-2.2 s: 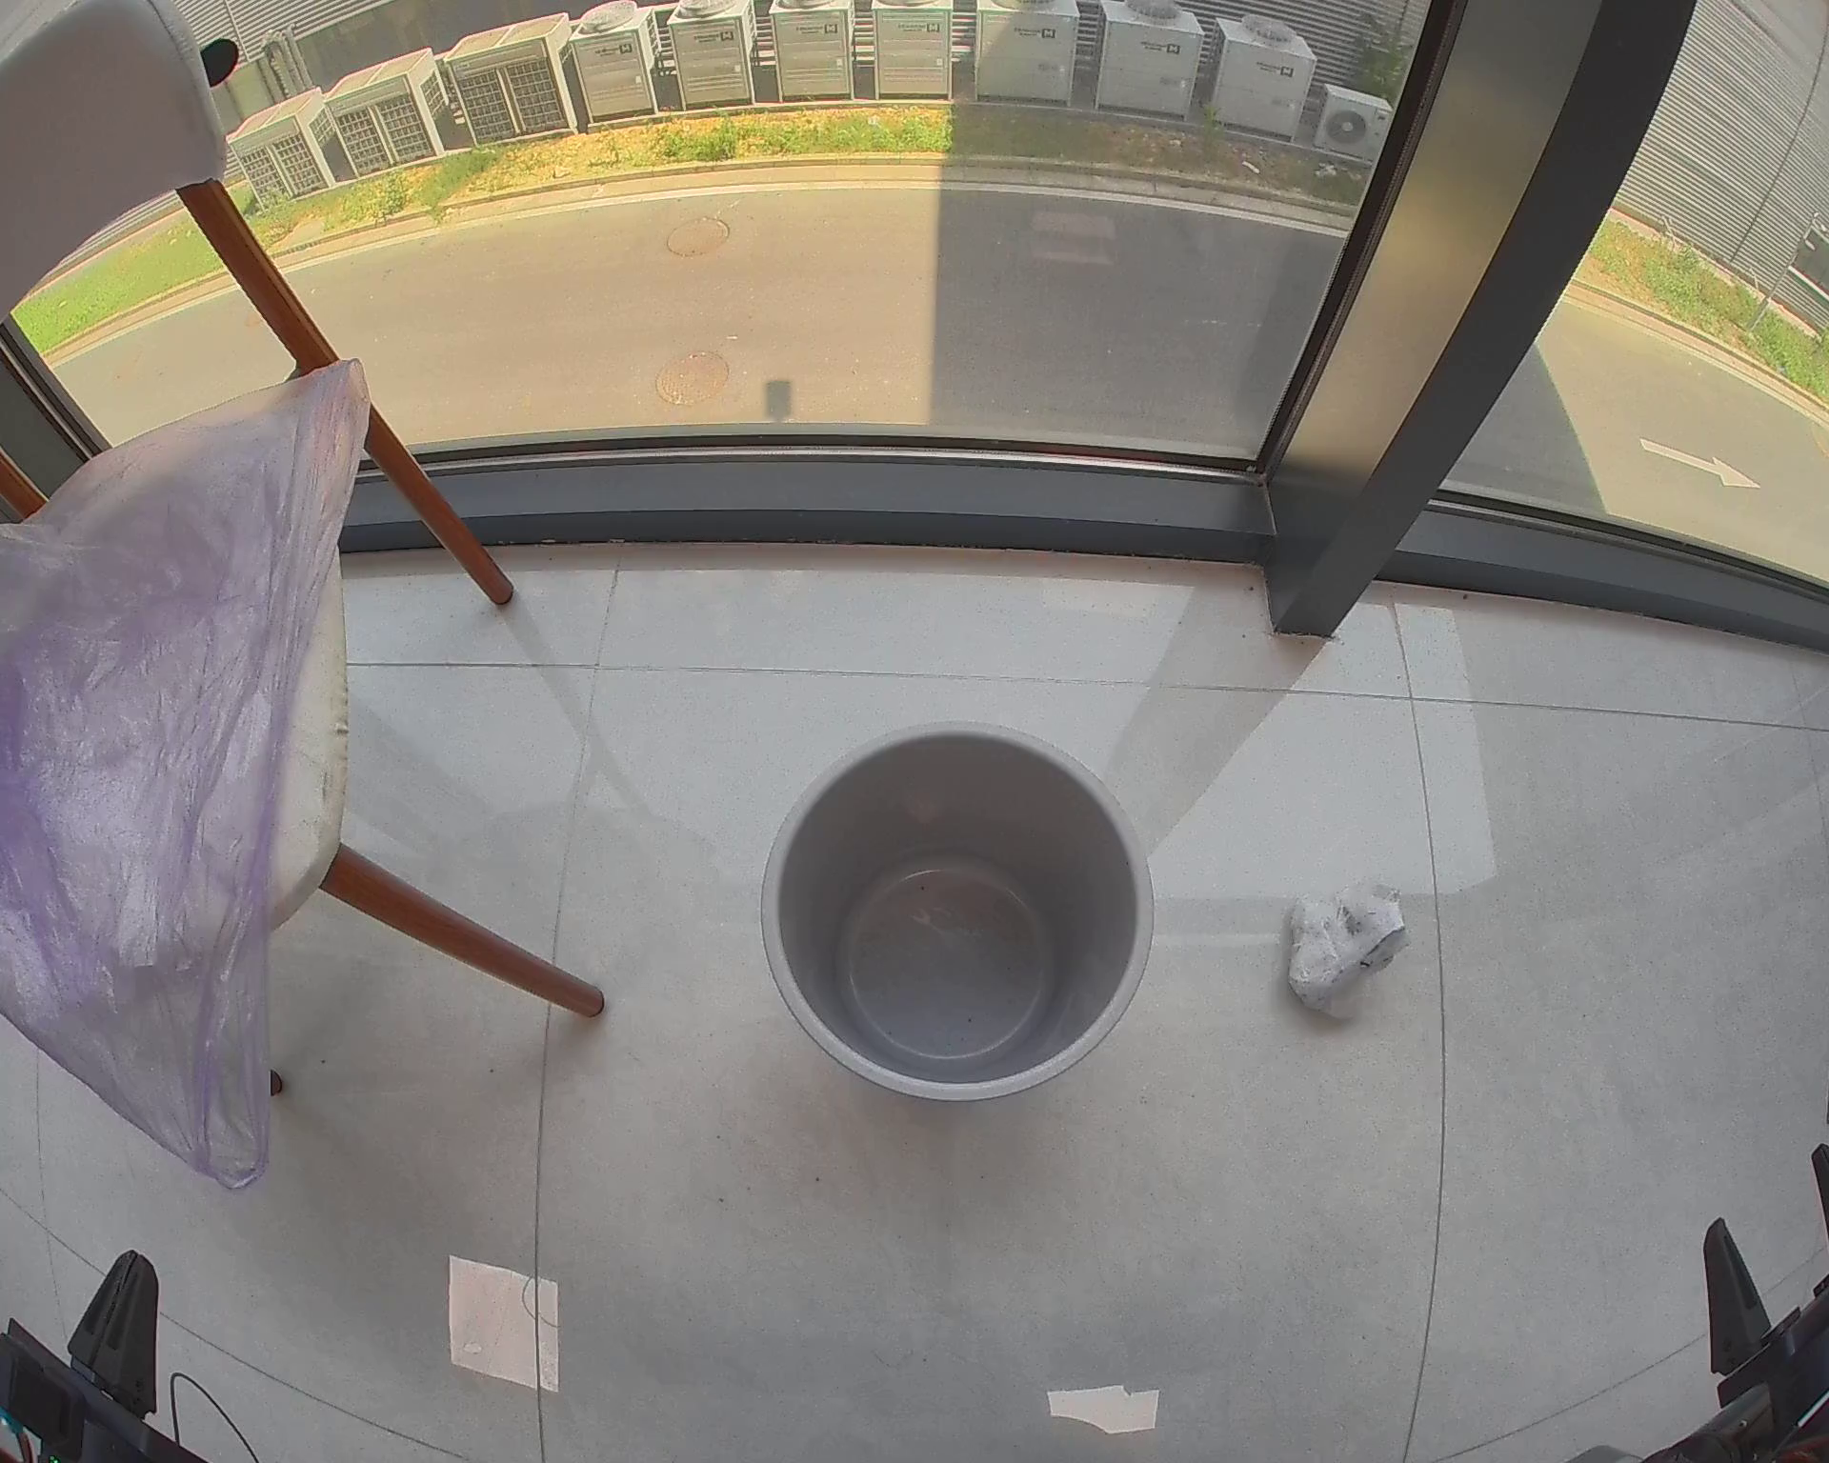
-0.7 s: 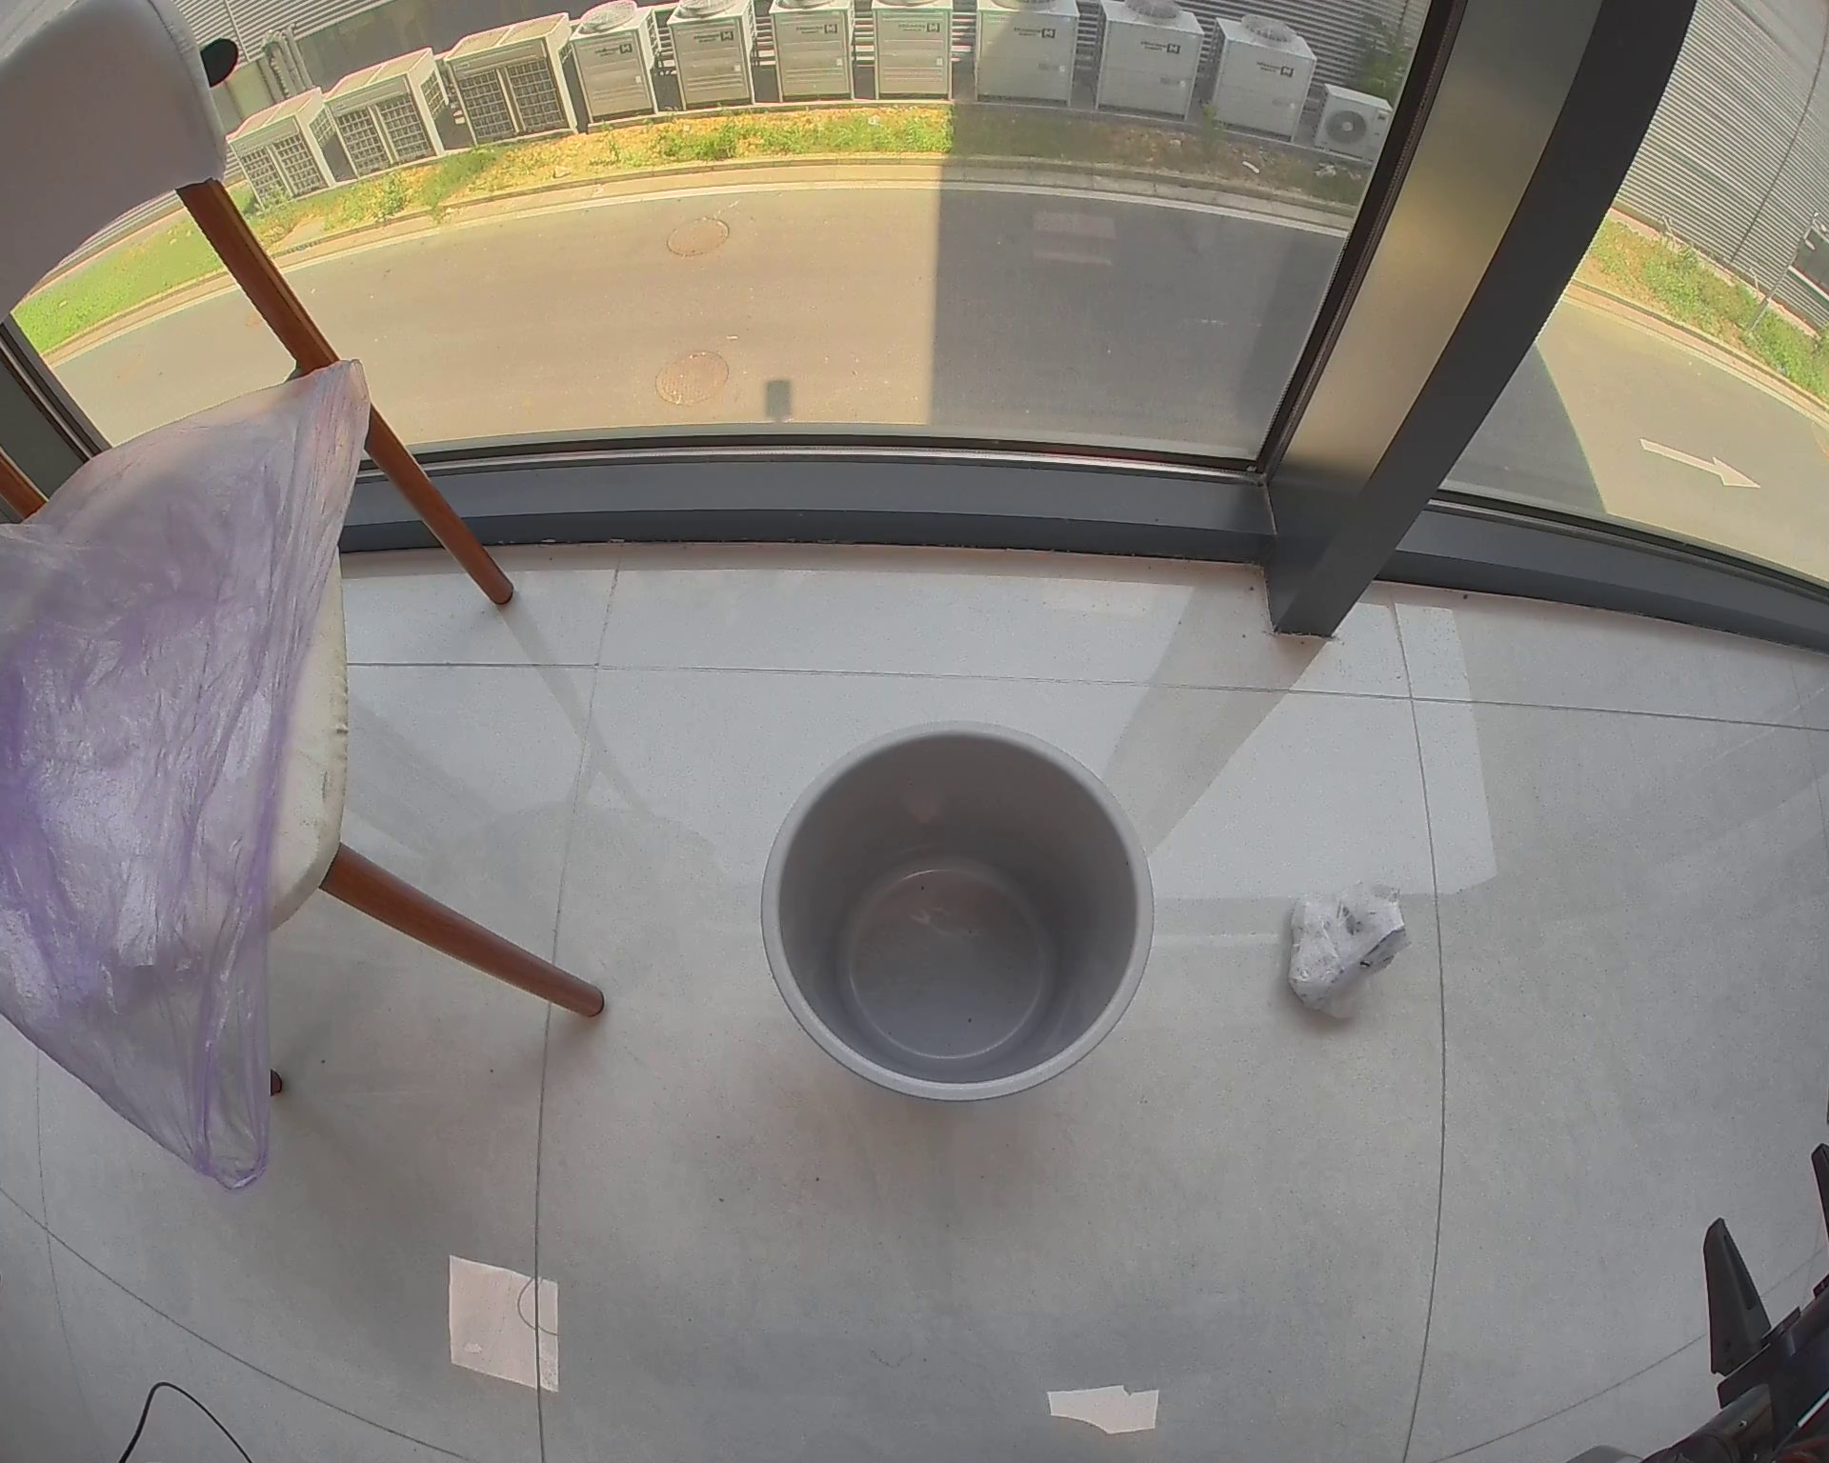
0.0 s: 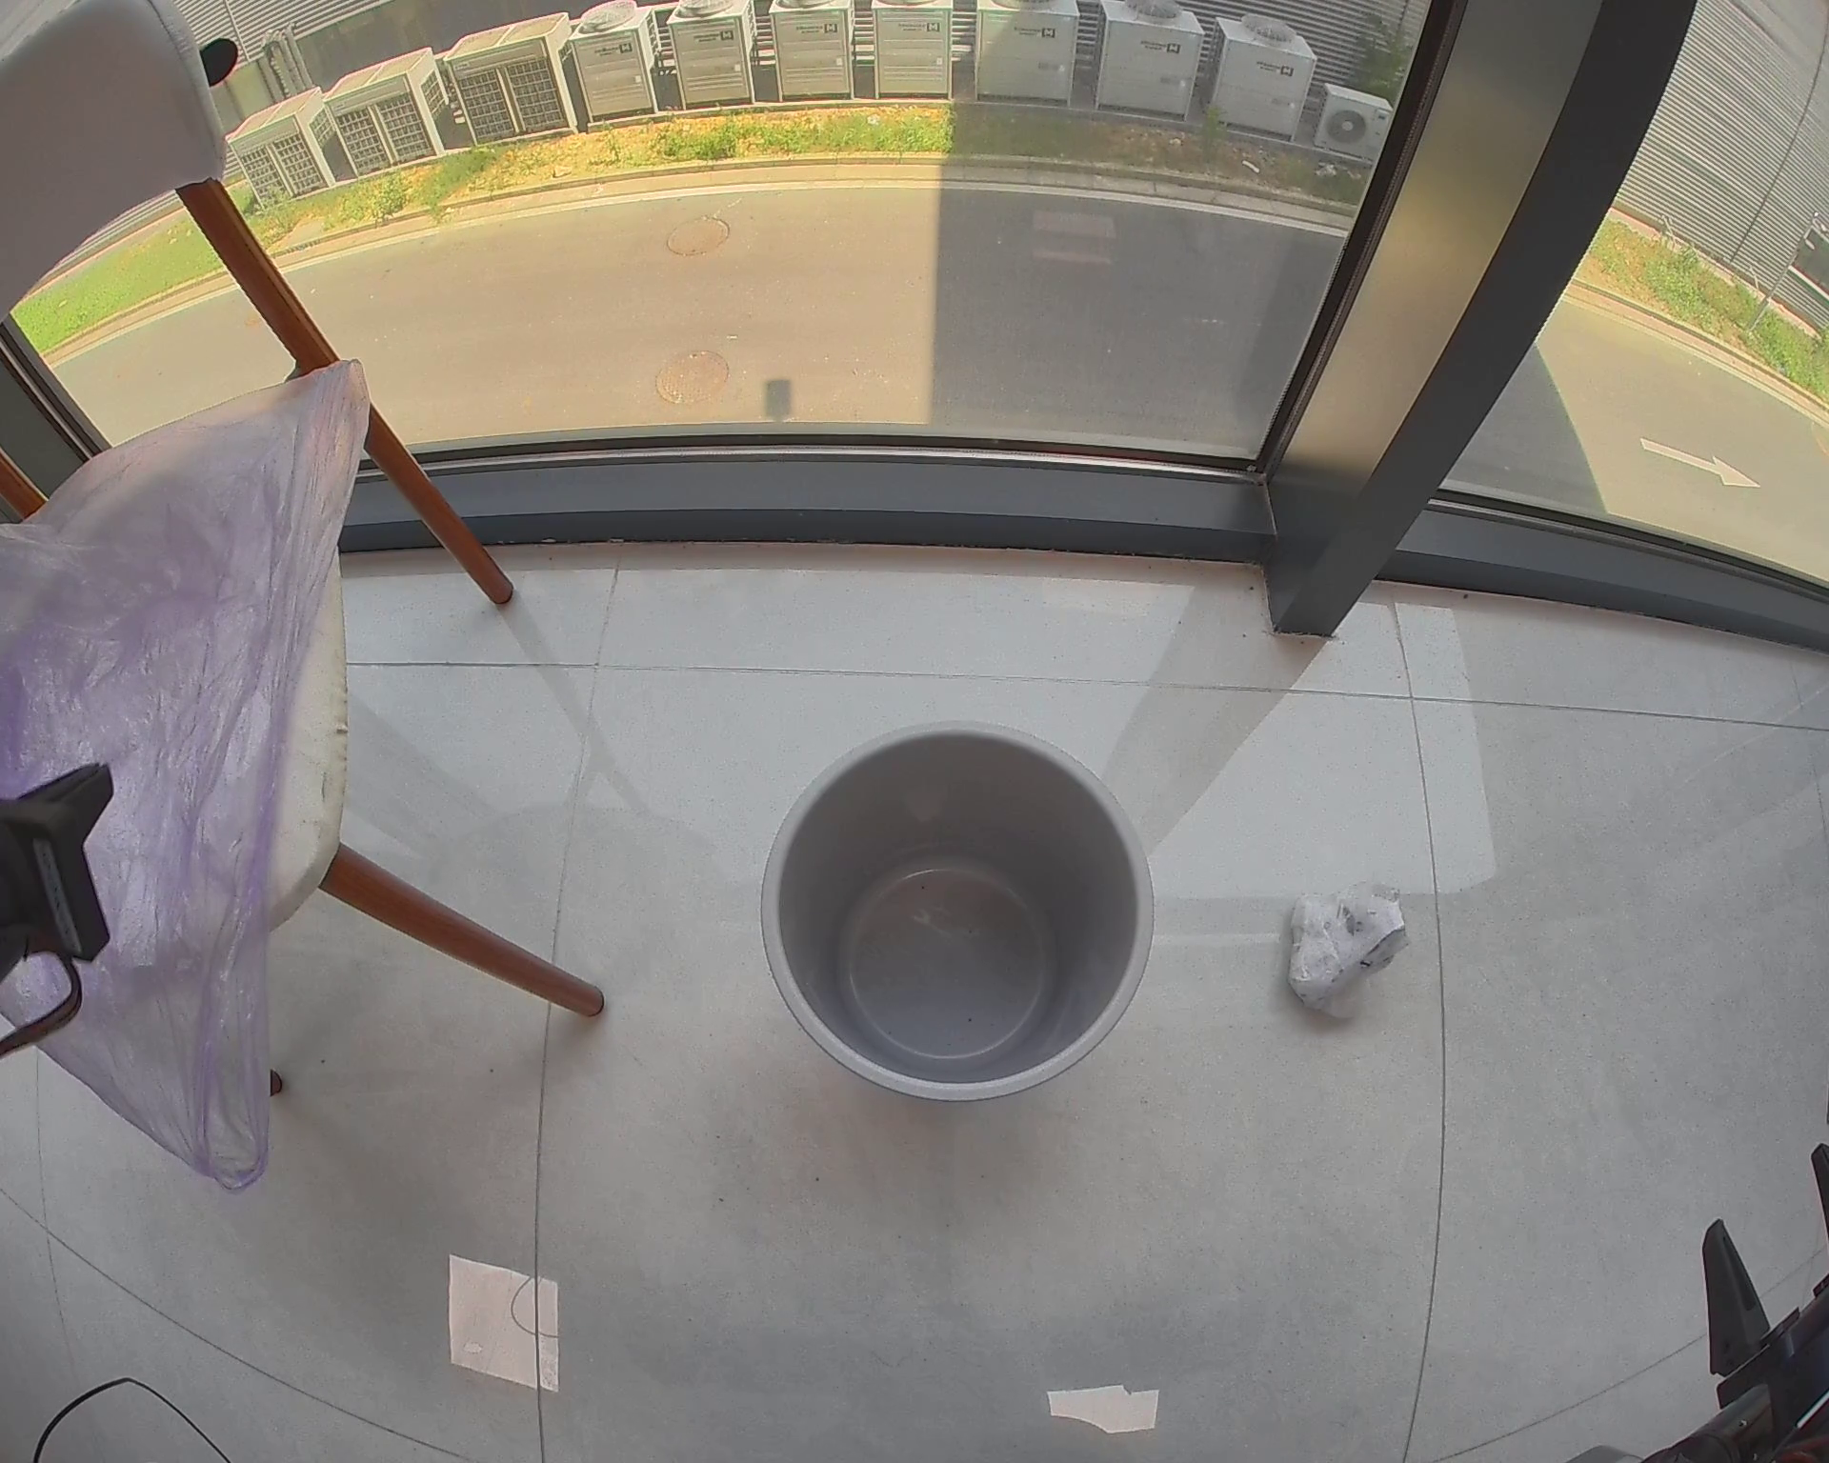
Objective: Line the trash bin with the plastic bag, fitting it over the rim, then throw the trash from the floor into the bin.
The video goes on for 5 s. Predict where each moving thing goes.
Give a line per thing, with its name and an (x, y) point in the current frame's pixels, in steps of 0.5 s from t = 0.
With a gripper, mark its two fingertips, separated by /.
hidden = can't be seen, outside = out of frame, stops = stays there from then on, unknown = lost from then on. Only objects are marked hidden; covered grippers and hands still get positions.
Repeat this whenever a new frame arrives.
purple plastic bag: (160, 737) (160, 737) (160, 737) (162, 742) (158, 749) (141, 752) (96, 749) (70, 752) (144, 729) (278, 686) (452, 644)
robot's left gripper: (100, 788)/(107, 789) (202, 723)/(209, 725) (245, 645)/(253, 646) (227, 658)/(376, 692) (234, 703)/(309, 719) (220, 706)/(228, 707) (93, 669)/(100, 670) outside/(6, 702) (71, 506)/(78, 505) (226, 417)/(232, 418) (564, 302)/(573, 302)

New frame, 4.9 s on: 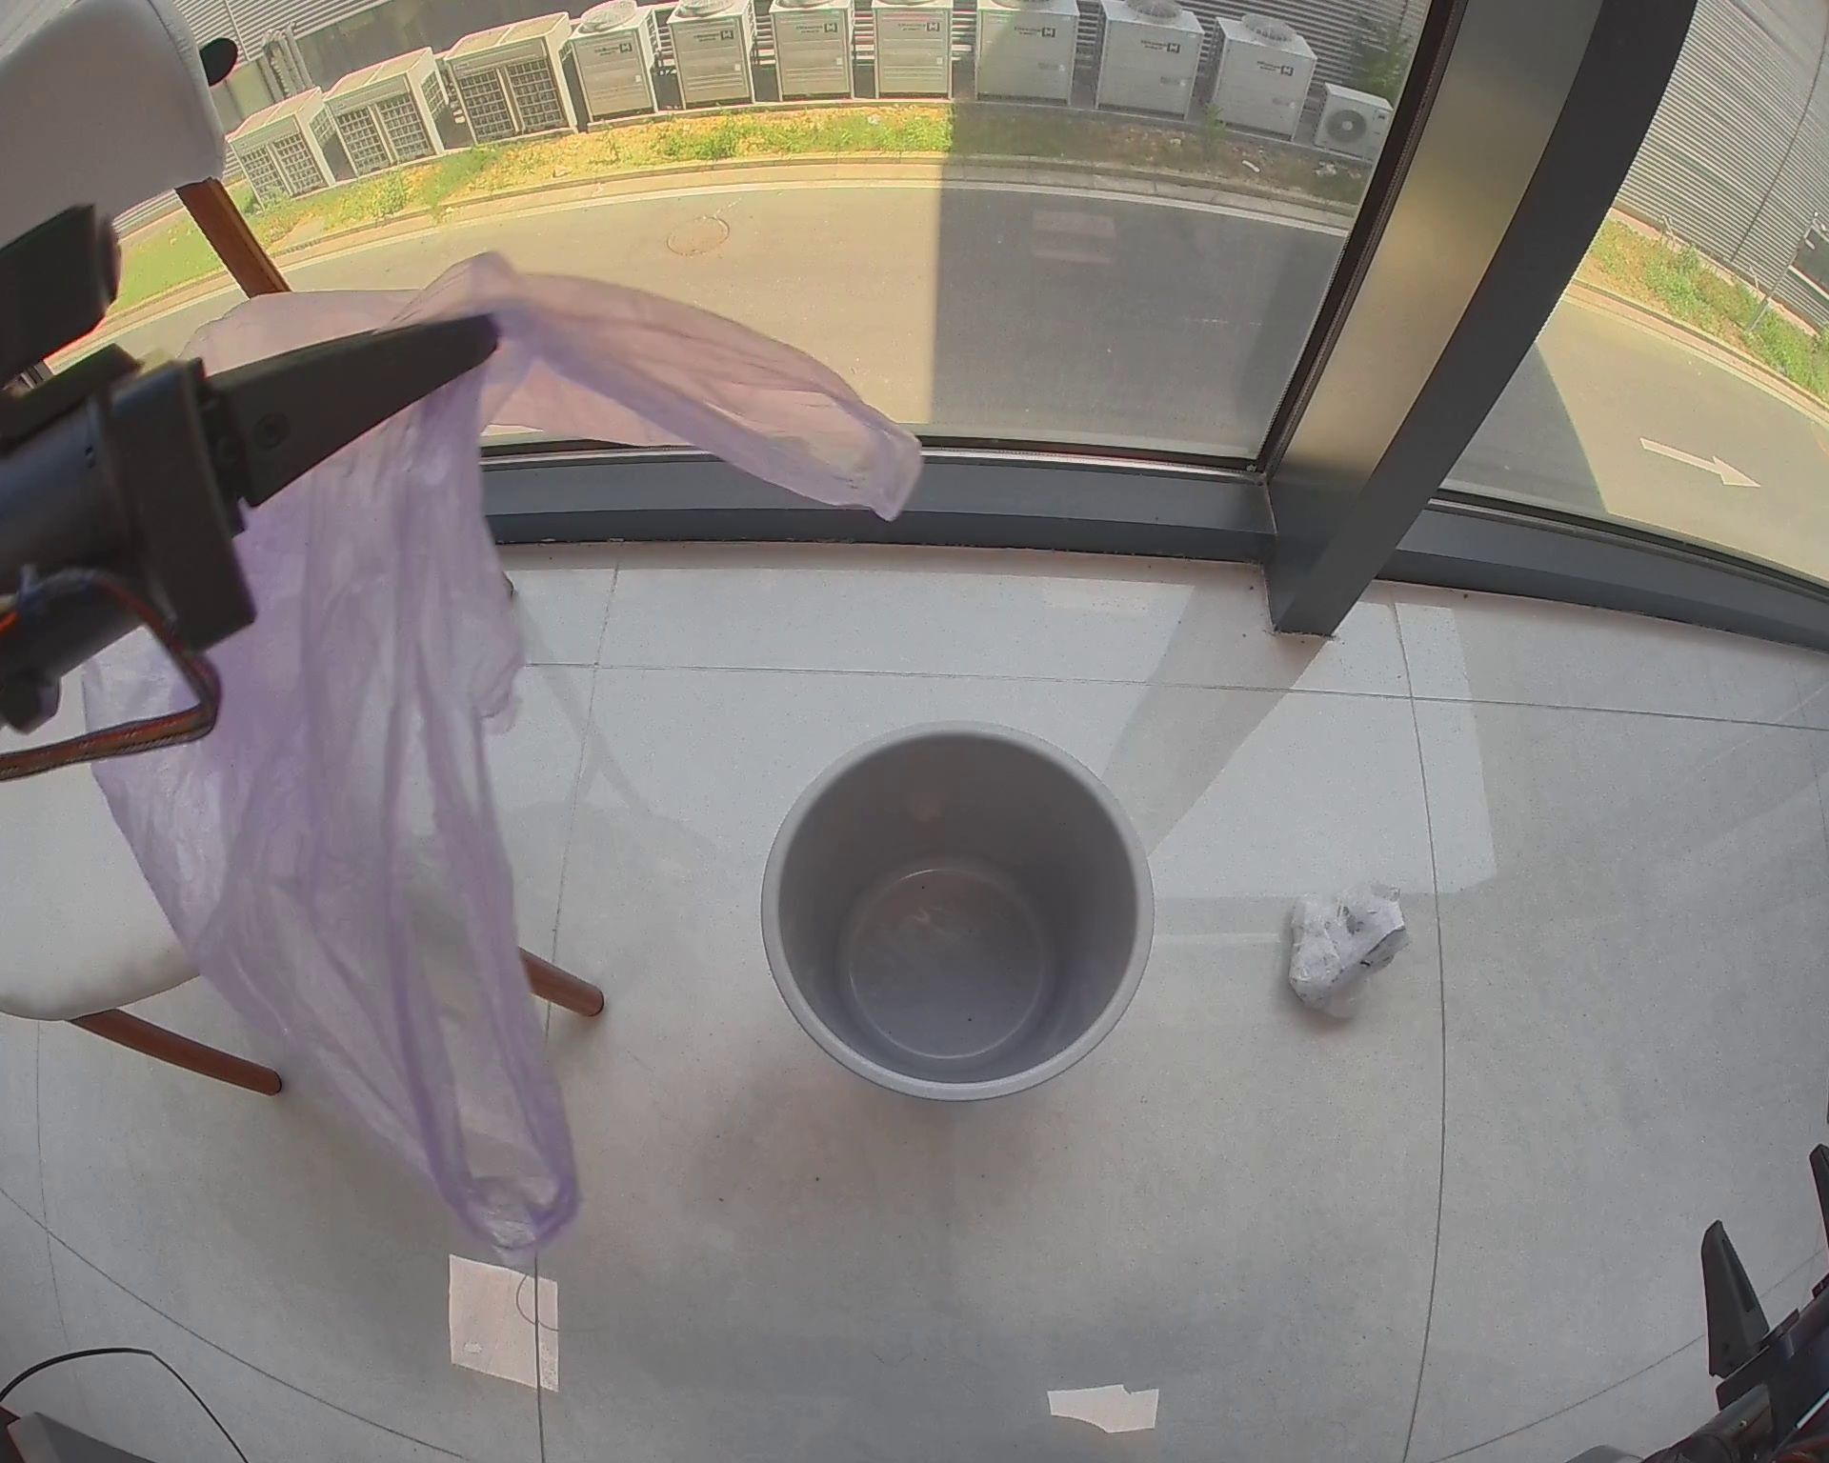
purple plastic bag: (386, 651) (708, 643) (1015, 680) (972, 774) (929, 869) (886, 894) (891, 902) (892, 939) (892, 1006) stops
robot's left gripper: (481, 342)/(488, 343) (854, 369)/(866, 372) (923, 494)/(935, 498) (889, 545)/(899, 550) (814, 686)/(823, 693) (777, 724)/(786, 730) (810, 696)/(819, 702) (815, 695)/(824, 700) (802, 820)/(811, 825) (801, 774)/(811, 779) (825, 796)/(834, 802)
robot's right gripper: (1719, 1224)/(1817, 1157) (1720, 1224)/(1817, 1157) (1721, 1222)/(1817, 1157) (1721, 1223)/(1817, 1157) (1721, 1223)/(1818, 1157) (1721, 1223)/(1818, 1157) (1721, 1222)/(1818, 1157) (1721, 1222)/(1816, 1159) (1719, 1225)/(1816, 1158) outside (1688, 844)/(1748, 867)

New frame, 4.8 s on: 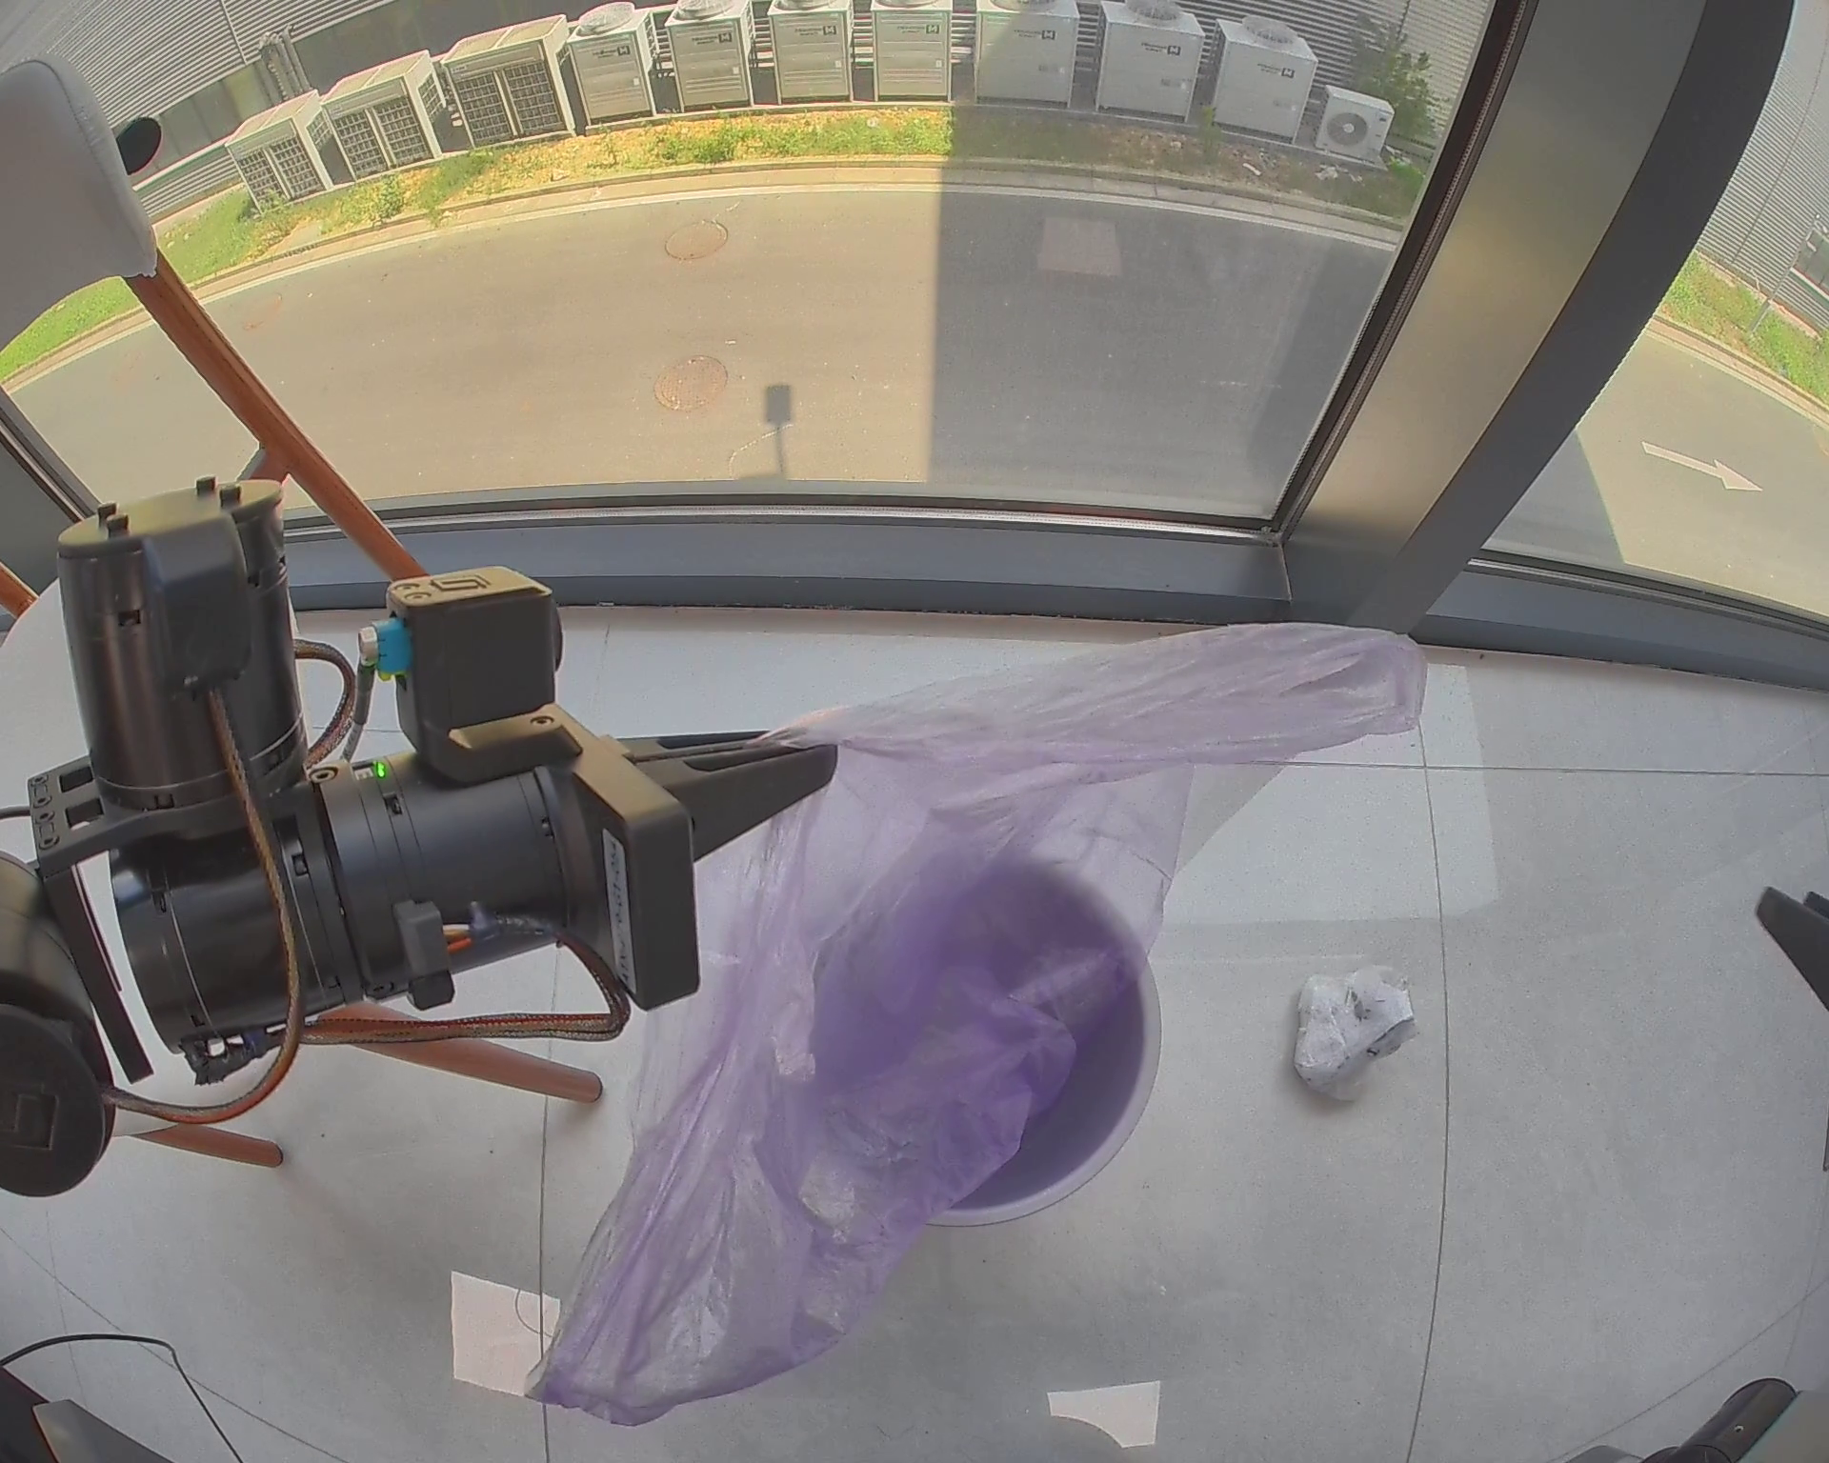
purple plastic bag: (900, 994) (898, 1028) (877, 1034) (865, 1034) (865, 1038) (856, 1052) (851, 1050) (877, 1004) (904, 958) (920, 949) (929, 951)
robot's left gripper: (818, 754)/(828, 759) (819, 810)/(828, 817) (759, 816)/(768, 823) (744, 818)/(753, 825) (736, 857)/(744, 864) (727, 847)/(735, 854) (740, 803)/(749, 809) (781, 669)/(790, 673) (842, 674)/(852, 678) (907, 685)/(917, 688) (913, 699)/(923, 702)
robot's right gripper: (1780, 903)/(1822, 907) (1574, 788)/(1655, 822) (1470, 842)/(1489, 846) (1394, 827)/(1398, 828) (1231, 779)/(1235, 780) (1065, 847)/(1069, 847) (1005, 1003)/(1010, 1001) (1081, 970)/(1087, 968) (1209, 1085)/(1214, 1082) (1038, 1258)/(1043, 1253) (698, 1297)/(705, 1292)

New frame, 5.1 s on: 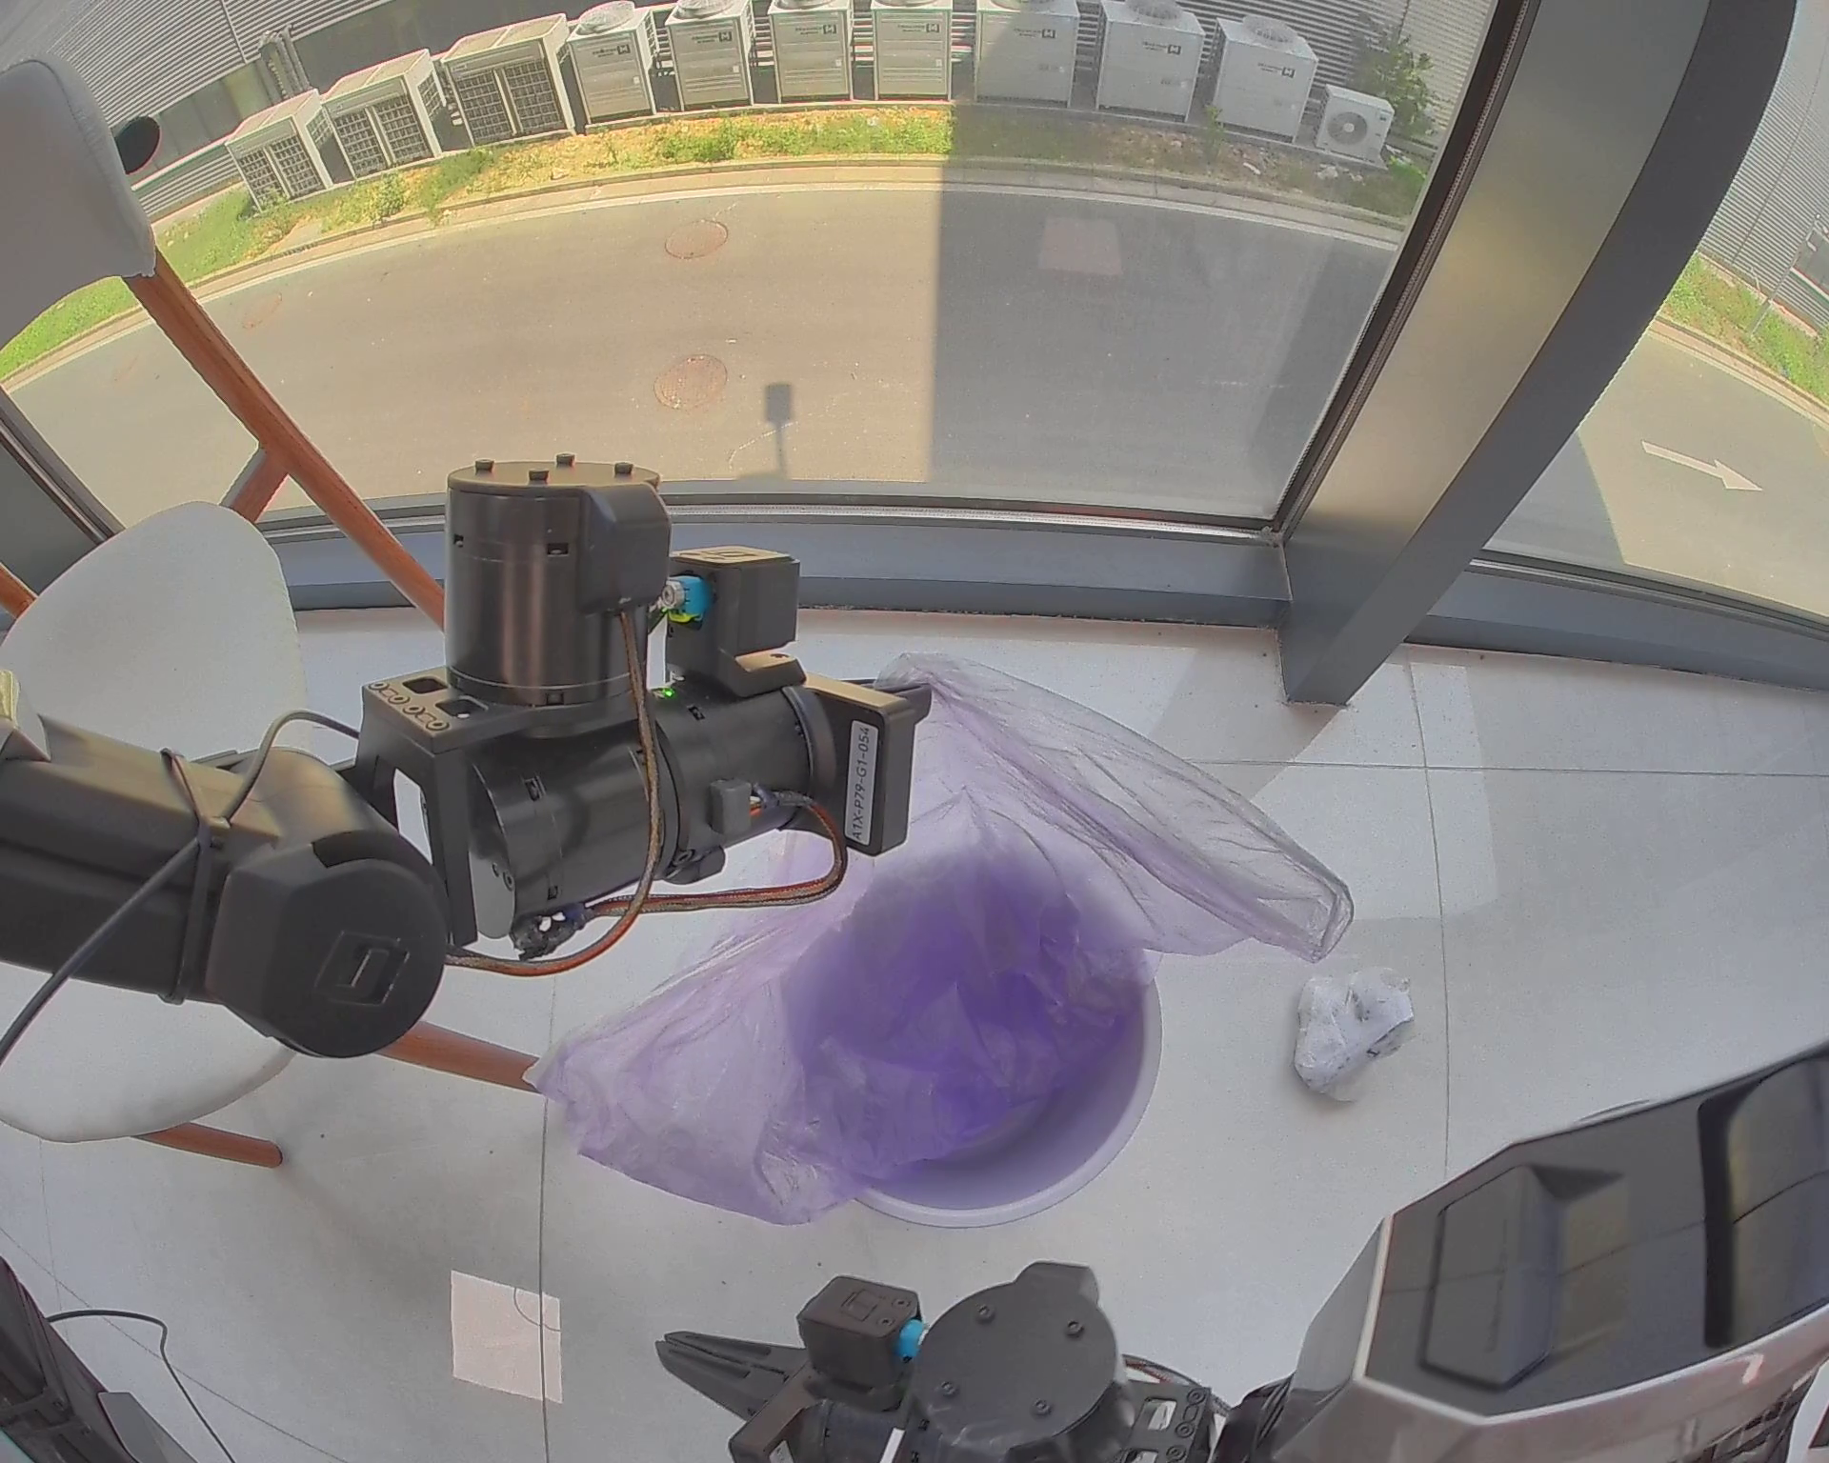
purple plastic bag: (929, 952) (932, 952) (980, 934) (986, 969) (949, 1020) (955, 1040) (949, 1069) (948, 1074) (944, 1070) (947, 1063) (948, 1056)
robot's left gripper: (913, 699)/(923, 702) (919, 698)/(928, 701) (921, 703)/(930, 705) (936, 760)/(945, 763) (925, 822)/(934, 826) (950, 857)/(958, 861) (961, 898)/(970, 902) (955, 906)/(963, 909) (949, 902)/(957, 906) (948, 892)/(957, 895) (937, 863)/(946, 865)
robot's right gripper: (666, 1338)/(672, 1333) (693, 1246)/(700, 1243) (889, 1038)/(895, 1037) (931, 1034)/(937, 1033) (874, 1140)/(881, 1137) (953, 1223)/(959, 1219) (961, 1211)/(1106, 1204) (861, 1213)/(1034, 1161) (952, 1116)/(1115, 1056) (872, 1151)/(1009, 1190) (904, 1119)/(995, 1218)

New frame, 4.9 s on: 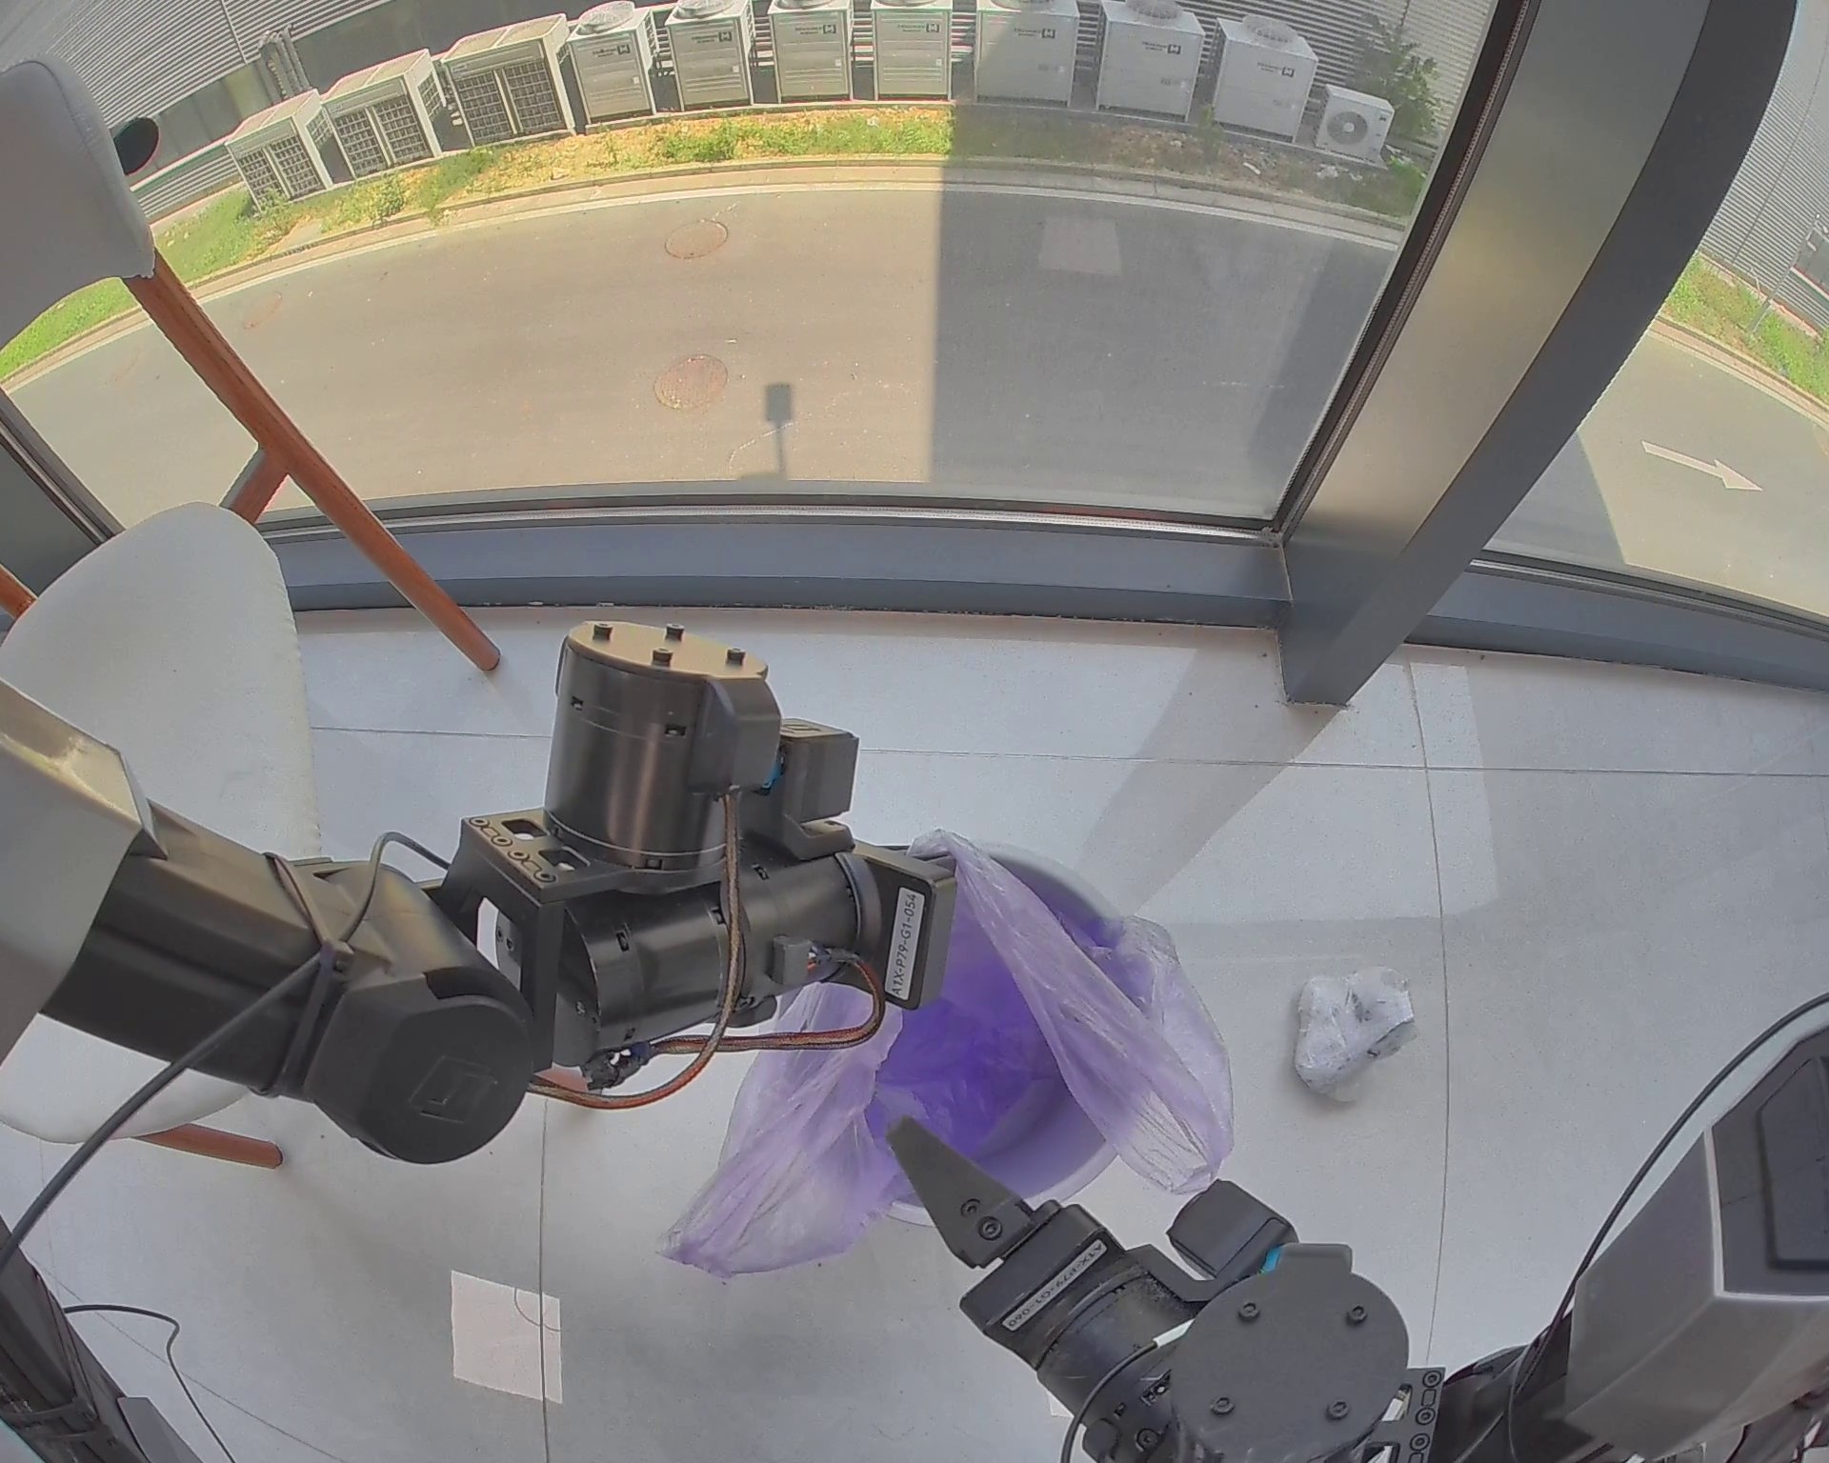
robot's left gripper: (939, 867)/(948, 870) (923, 848)/(932, 851) (921, 844)/(931, 846) (923, 843)/(932, 846) (915, 857)/(924, 860) (910, 896)/(919, 900) (917, 999)/(954, 1022) (762, 1014)/(932, 1085) (749, 1049)/(816, 1077) (752, 1067)/(760, 1070) (694, 1021)/(846, 1100)
robot's right gripper: (907, 1128)/(1001, 1224) (1002, 986)/(1065, 1106) (1110, 908)/(1157, 1037) (1099, 925)/(1145, 1040) (1098, 935)/(1101, 940) (1059, 988)/(1064, 991) (1153, 869)/(1159, 871) (1162, 863)/(1167, 865) (1160, 874)/(1165, 876) (1165, 888)/(1171, 889) (1169, 898)/(1175, 900)

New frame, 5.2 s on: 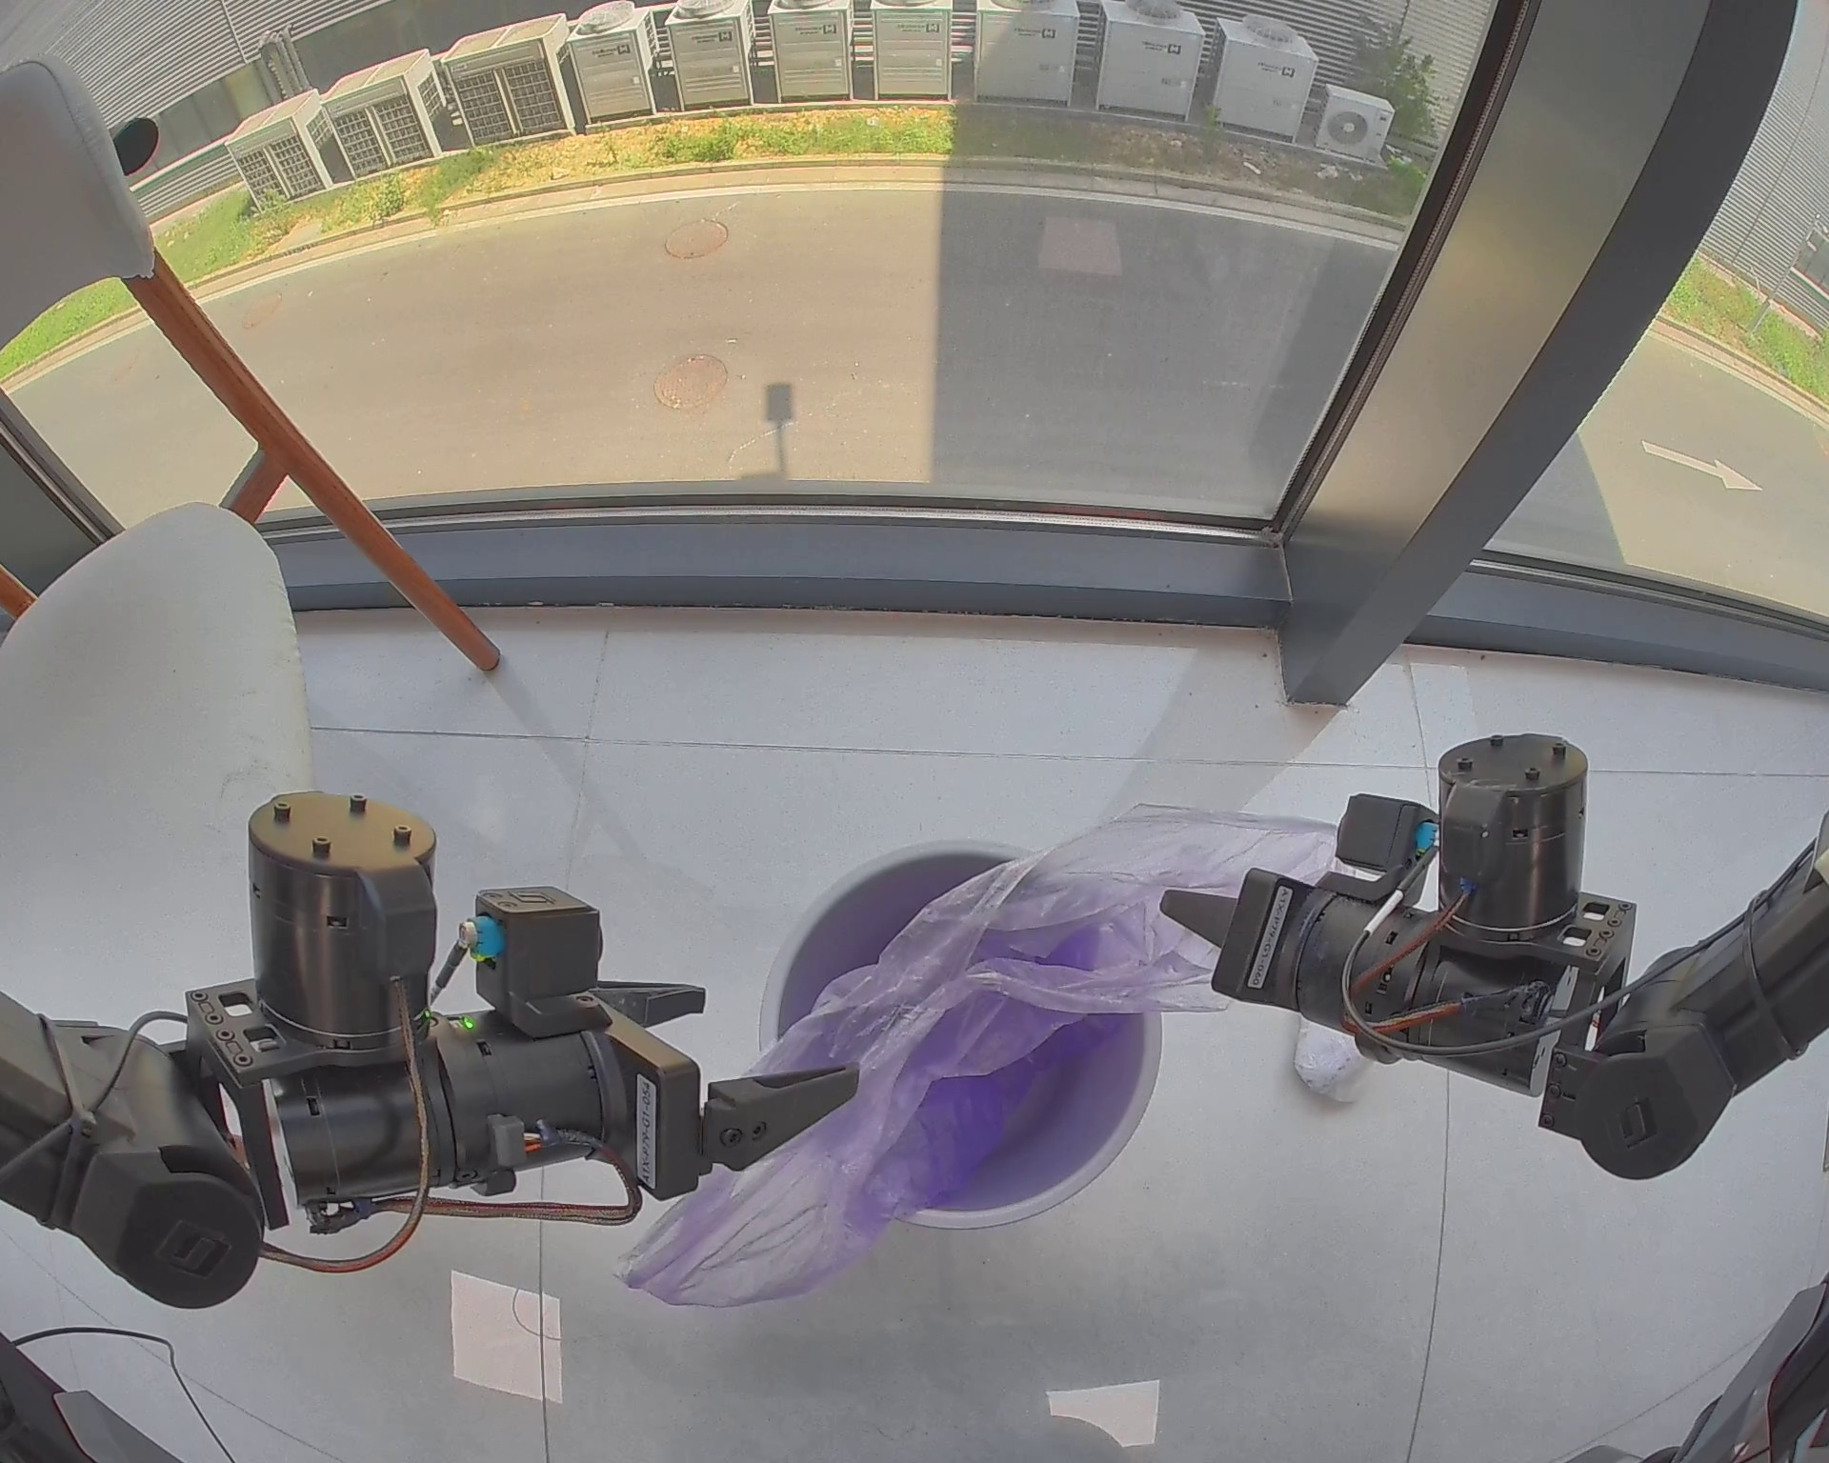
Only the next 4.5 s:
purple plastic bag: (949, 1037) (946, 1046) (951, 1049) (996, 1020) (1043, 985) (1028, 983) (1012, 981) stops
robot's left gripper: (702, 1002)/(850, 1077) (795, 1052)/(804, 1056) (725, 954)/(733, 956) (788, 811)/(797, 810) (784, 789)/(791, 787) (733, 791)/(740, 790) (718, 849)/(725, 848) (704, 863)/(711, 861) (644, 865)/(690, 855) (579, 834)/(712, 788)
robot's right gripper: (1170, 900)/(1175, 902) (1180, 895)/(1185, 896) (1227, 977)/(1232, 975) (1309, 992)/(1312, 988) (1252, 920)/(1255, 916) (1195, 847)/(1198, 845) (1132, 871)/(1210, 836) (1191, 866)/(1271, 858) (1220, 921)/(1305, 914) (1252, 1062)/(1340, 1057)

